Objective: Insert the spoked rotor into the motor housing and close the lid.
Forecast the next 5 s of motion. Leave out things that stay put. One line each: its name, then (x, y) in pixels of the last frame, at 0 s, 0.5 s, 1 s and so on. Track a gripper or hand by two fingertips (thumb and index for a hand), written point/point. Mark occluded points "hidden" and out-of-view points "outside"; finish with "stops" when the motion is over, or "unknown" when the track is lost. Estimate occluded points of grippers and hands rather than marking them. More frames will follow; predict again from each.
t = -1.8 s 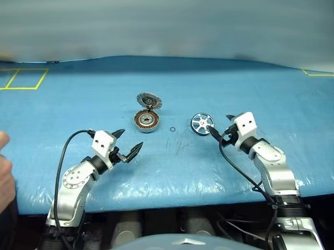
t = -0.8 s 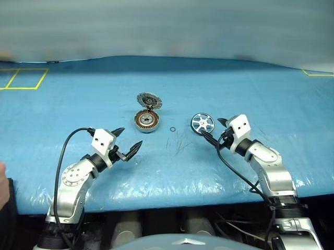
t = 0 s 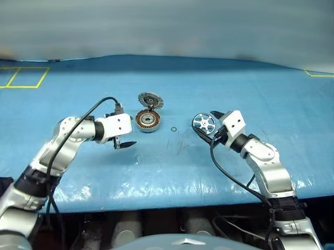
motor housing with copper coils: (147, 121) (147, 121) (147, 121) (146, 121) (146, 122) (150, 132) (153, 148) (154, 158) (153, 164) stops
round silver motor lid: (150, 100) (150, 100) (150, 100) (149, 101) (149, 102) (149, 111) (152, 123) (157, 135) (163, 146) stops
left gripper: (133, 118)/(137, 142) (138, 117)/(126, 138) (144, 113)/(130, 135) (147, 112)/(135, 134) (150, 112)/(140, 133) (154, 122)/(145, 144) (157, 138)/(148, 161) (153, 149)/(148, 173) (145, 155)/(146, 182) (143, 154)/(147, 177) (138, 157)/(146, 178)
right gripper: (210, 111)/(192, 126) (212, 107)/(196, 124) (213, 108)/(197, 126) (213, 109)/(197, 126) (214, 109)/(198, 126) (213, 112)/(195, 127) (210, 114)/(192, 128) (206, 115)/(190, 130) (204, 117)/(187, 131) (195, 125)/(180, 138) (188, 129)/(173, 141)

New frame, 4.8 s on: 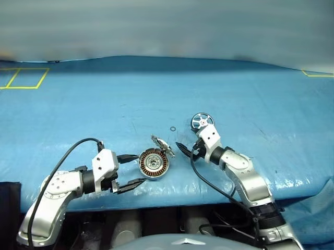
small black ring: (173, 129) (171, 129) (170, 129) (170, 129) (177, 132) (189, 150) (183, 166) (175, 167) (169, 167) (160, 160) (154, 151)
left gripper: (140, 157)/(147, 179) (135, 156)/(144, 176) (129, 155)/(141, 173) (130, 154)/(142, 171) (134, 154)/(145, 171) (134, 154)/(144, 172) (133, 153)/(144, 171) stops
right gripper: (190, 129)/(175, 142) (185, 128)/(170, 138) (179, 126)/(164, 134) (174, 126)/(163, 131) (179, 130)/(173, 133) (189, 147)/(185, 152) (182, 162)/(180, 168) (174, 163)/(172, 169) (167, 164)/(166, 169) (159, 158)/(158, 163) (152, 148)/(152, 154)

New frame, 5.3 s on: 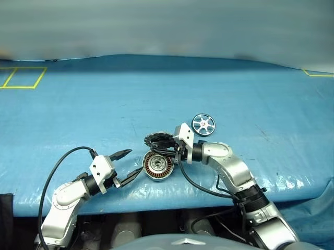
small black ring: (153, 147) (157, 161) stops
right gripper: (152, 144)/(151, 149) (156, 157)/(153, 164) (156, 158)/(154, 165) (157, 158)/(154, 166) (157, 155)/(153, 167) (155, 156)/(154, 161) (155, 158)/(155, 161) (156, 157)/(156, 160) (155, 159)/(155, 162) stops

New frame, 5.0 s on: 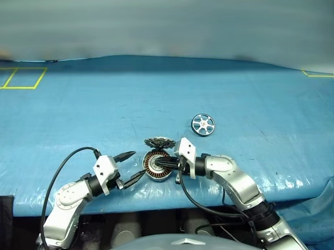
round silver motor lid: (160, 142) (160, 143) (160, 143) (160, 143) (160, 143) (160, 143) (160, 143) (160, 143) (160, 143) (160, 143) (158, 150)
spoked rotor: (203, 125) (203, 125) (203, 125) (203, 125) (203, 125) (203, 125) (203, 125) (202, 124) (200, 123) (200, 123) (198, 136)
right gripper: (156, 159)/(155, 162) (156, 160)/(156, 163) (157, 161)/(156, 163) (157, 161)/(157, 164) (187, 148)/(186, 151) (208, 123)/(205, 126) (211, 123)/(206, 129) (210, 125)/(204, 131) (207, 128)/(201, 132) (206, 126)/(203, 129) (204, 138)/(201, 141)
hand on the left: outside outside outside outside outside outside (3, 139)/(4, 174) outside outside (9, 151)/(8, 168) outside

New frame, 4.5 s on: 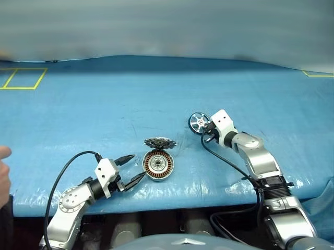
motor housing with copper coils: (158, 165) (159, 165) (161, 165) (162, 165) (161, 161) (161, 157) stops
round silver motor lid: (160, 143) (158, 150) (156, 156) (154, 160) (157, 150) (160, 140) stops
small black ring: (158, 164) hidden hidden hidden hidden (161, 156) hidden hidden hidden hidden hidden
spoked rotor: (200, 123) (198, 136) (196, 148) (195, 155) (186, 158) (178, 160) (168, 150) (163, 150) (163, 151) (163, 154) (161, 155)
left gripper: (135, 155)/(146, 171) (139, 156)/(149, 173) (144, 157)/(153, 175) (147, 157)/(156, 176) (143, 158)/(151, 176) (139, 158)/(147, 177) (142, 159)/(151, 177) (142, 159)/(151, 178) (140, 162)/(148, 180) stops
right gripper: (206, 126)/(203, 129) (204, 138)/(201, 141) (202, 150)/(200, 153) (202, 157)/(199, 160) (194, 159)/(191, 162) (185, 161)/(183, 165) (175, 151)/(173, 154) (171, 150)/(169, 154) (171, 152)/(170, 156) (170, 151)/(170, 159) (167, 151)/(166, 158)

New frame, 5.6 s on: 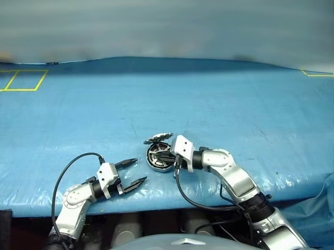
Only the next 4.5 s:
round silver motor lid: (158, 139) (159, 139) (160, 139) (159, 139) (158, 148) (160, 157) stops
right gripper: (156, 154)/(156, 157) (154, 155)/(154, 158) (160, 147)/(160, 149) (164, 129)/(164, 131) (158, 138)/(158, 140) (159, 151)/(159, 153) (157, 151)/(156, 158) (158, 147)/(155, 166) stops
hand on the right: outside outside outside outside outside outside (182, 84)/(169, 79) (151, 160)/(139, 151) (221, 167)/(202, 158) (290, 173)/(265, 165)

